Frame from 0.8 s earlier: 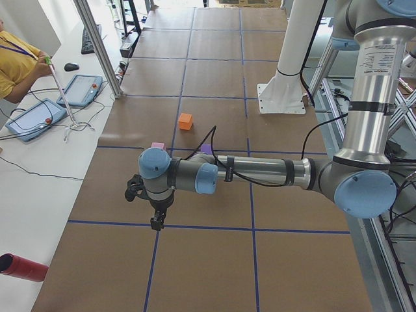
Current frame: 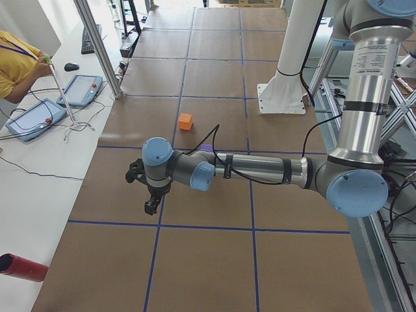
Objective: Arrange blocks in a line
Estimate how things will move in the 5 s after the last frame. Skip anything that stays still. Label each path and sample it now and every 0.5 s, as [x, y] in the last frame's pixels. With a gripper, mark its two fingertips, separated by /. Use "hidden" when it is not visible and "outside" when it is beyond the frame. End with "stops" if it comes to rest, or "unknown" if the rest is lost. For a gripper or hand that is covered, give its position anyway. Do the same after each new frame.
orange cube: [185, 122] [185, 122] [185, 122] [185, 122] [185, 122] [185, 122] [185, 123] [184, 130] [182, 138] [180, 146] [181, 153]
black robot gripper: [149, 214]/[153, 212] [164, 156]/[167, 154] [174, 129]/[176, 126] [180, 121]/[181, 118] [185, 124]/[186, 119] [184, 128]/[185, 122] [184, 129]/[185, 123] [183, 136]/[184, 130] [181, 145]/[182, 139] [180, 154]/[180, 147] [180, 159]/[181, 153]

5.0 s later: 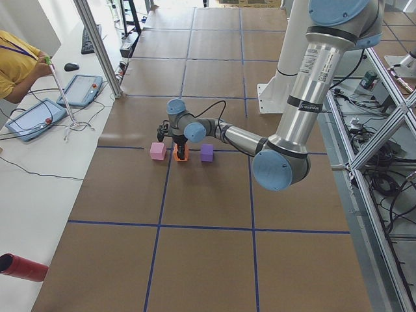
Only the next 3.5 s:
black robot gripper: [181, 159]/[181, 153] [173, 156]/[174, 151] [165, 153]/[167, 149] [164, 175]/[165, 170] [163, 203]/[166, 198] [163, 231]/[166, 226] [166, 233]/[169, 227] [168, 233]/[171, 228]

